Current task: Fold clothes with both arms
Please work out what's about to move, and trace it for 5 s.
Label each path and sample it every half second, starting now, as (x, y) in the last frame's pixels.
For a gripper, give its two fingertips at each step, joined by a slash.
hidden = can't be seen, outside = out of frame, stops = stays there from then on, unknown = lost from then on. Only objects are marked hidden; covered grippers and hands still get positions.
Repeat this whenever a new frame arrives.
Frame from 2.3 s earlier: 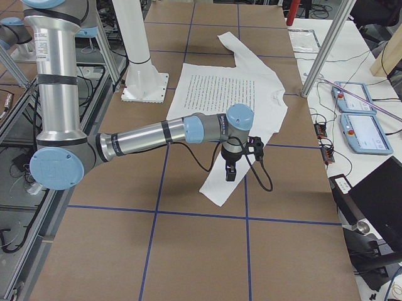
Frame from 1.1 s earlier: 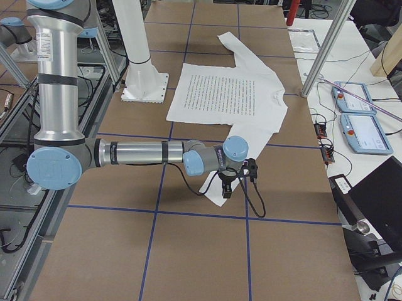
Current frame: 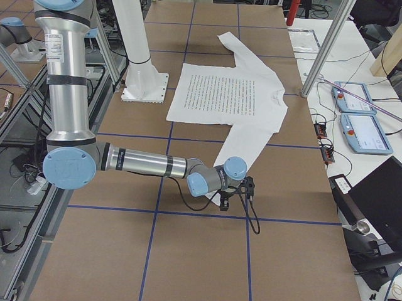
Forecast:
white printed long-sleeve shirt: (233, 107) (233, 107) (233, 107) (233, 106) (234, 105) (233, 102) (233, 98) (232, 95) (231, 94) stops
robot's right gripper: (222, 190)/(222, 207) (221, 194)/(221, 209) (221, 196)/(220, 209) (222, 200)/(221, 204) (227, 183)/(227, 183) (238, 141)/(238, 142) (250, 98)/(249, 98) (252, 65)/(252, 65) (240, 62)/(240, 62) stops

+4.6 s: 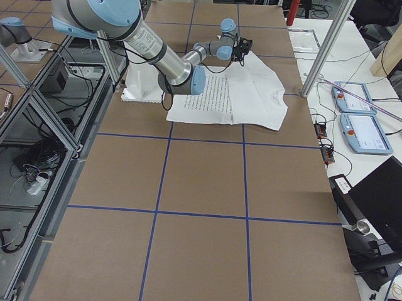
robot's left gripper: outside outside outside outside/(228, 3) (234, 11)/(234, 14) (236, 20)/(235, 24) (232, 27)/(232, 31) (230, 30)/(230, 33) (229, 31)/(229, 34) stops
robot's right gripper: (241, 61)/(241, 61) (243, 61)/(243, 61) (245, 58)/(245, 59) (249, 49)/(244, 58) (250, 50)/(243, 62) (252, 71)/(243, 83) (256, 87)/(247, 99) stops

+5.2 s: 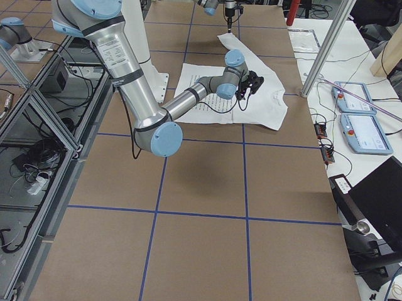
robot's left gripper: (229, 34)/(229, 34) (230, 35)/(230, 35) (240, 41)/(240, 41) (242, 60)/(242, 60) (245, 81)/(245, 81) (249, 95)/(249, 95) (245, 101)/(245, 101) (243, 106)/(243, 106) (241, 109)/(241, 109) (239, 110)/(241, 110) (238, 105)/(241, 105)
robot's right gripper: (254, 86)/(244, 99) (255, 86)/(245, 99) (256, 90)/(246, 103) (254, 93)/(245, 107) (249, 96)/(240, 110) (245, 97)/(235, 111) (243, 98)/(234, 112) (243, 98)/(233, 112) (243, 99)/(233, 113) (242, 98)/(233, 112) (240, 95)/(231, 109)

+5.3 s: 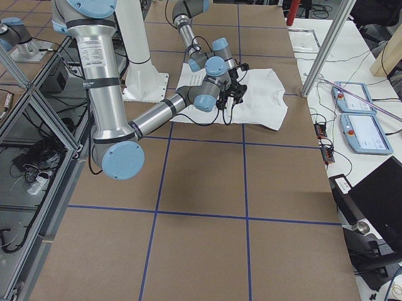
robot's left gripper: (239, 103)/(241, 103) (238, 96)/(240, 97) (235, 83)/(237, 83) (233, 77)/(234, 77) (233, 76)/(235, 76) (234, 76)/(236, 76) (234, 76)/(236, 76) (234, 76)/(236, 76) (234, 76)/(236, 76) (232, 72)/(233, 73) (213, 63)/(214, 65)
robot's right gripper: (234, 93)/(225, 108) (220, 95)/(210, 109) (202, 102)/(192, 114) (186, 103)/(175, 113) (175, 109)/(166, 117) (171, 112)/(163, 119) (169, 115)/(165, 119) (169, 117)/(165, 120) (168, 117)/(166, 119) (167, 116)/(167, 116) (166, 114)/(166, 114)

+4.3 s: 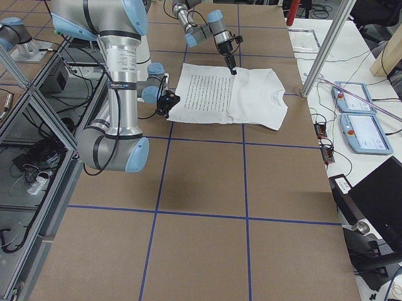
robot's left gripper: (233, 75)/(235, 75) (222, 67)/(223, 67) (200, 62)/(202, 64) (188, 64)/(190, 68) (179, 65)/(181, 69) (176, 65)/(178, 70) (176, 66)/(178, 70) (176, 67)/(178, 70) (177, 68)/(178, 71) (178, 68)/(178, 68) (175, 60)/(175, 60)

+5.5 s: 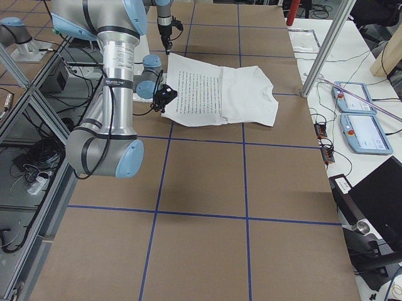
white printed long-sleeve shirt: (219, 94) (221, 94) (228, 94) (236, 94) (244, 94) (246, 95) stops
robot's left gripper: (168, 55)/(168, 55) (176, 52)/(176, 52) (205, 49)/(205, 49) (232, 54)/(232, 54) (251, 58)/(251, 58) (257, 62)/(257, 62) (258, 64)/(258, 64) stops
robot's right gripper: (163, 113)/(163, 113) (172, 102)/(172, 102) (204, 102)/(204, 102) (240, 108)/(240, 108) (264, 113)/(264, 113) (271, 116)/(271, 116) (269, 119)/(269, 119) (271, 115)/(267, 119) (262, 110)/(256, 117) (235, 114)/(226, 121) (228, 118)/(220, 125)

